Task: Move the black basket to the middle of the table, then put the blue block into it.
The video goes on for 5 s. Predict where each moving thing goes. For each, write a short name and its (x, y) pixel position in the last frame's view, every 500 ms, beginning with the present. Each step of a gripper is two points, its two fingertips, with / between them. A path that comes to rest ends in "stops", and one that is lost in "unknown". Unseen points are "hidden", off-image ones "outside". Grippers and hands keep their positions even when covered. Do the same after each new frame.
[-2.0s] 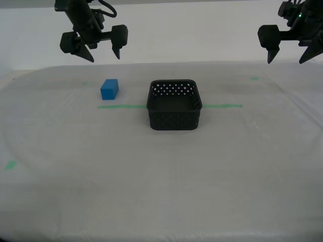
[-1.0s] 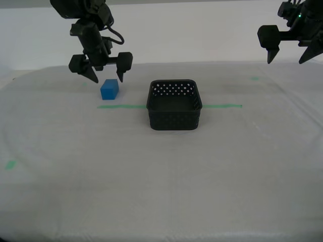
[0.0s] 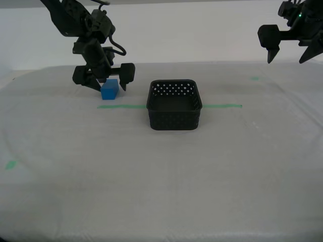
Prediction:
blue block: (110, 89) (109, 89) (109, 89) (109, 88) (112, 79) (115, 71) (128, 65) (160, 61) (168, 77) (173, 87) (175, 93)
robot's left gripper: (102, 91)/(125, 91) (102, 91)/(125, 90) (102, 91)/(124, 90) (105, 92)/(115, 92) (106, 92)/(116, 92) (105, 79)/(115, 78) (120, 64)/(132, 63) (152, 64)/(165, 63) (164, 80)/(177, 79) (165, 94)/(178, 93) (166, 92)/(178, 91)

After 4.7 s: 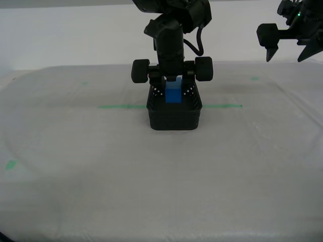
blue block: (174, 90) (176, 95) (177, 99) (179, 102) stops
robot's left gripper: (166, 92)/(179, 92) (166, 92)/(178, 91) (159, 92)/(184, 91) (159, 91)/(187, 91) (154, 80)/(182, 78) (133, 64)/(161, 63) (111, 58)/(138, 57) (96, 54)/(123, 55) (80, 58)/(108, 57) (67, 57)/(97, 56) (67, 57)/(96, 56)

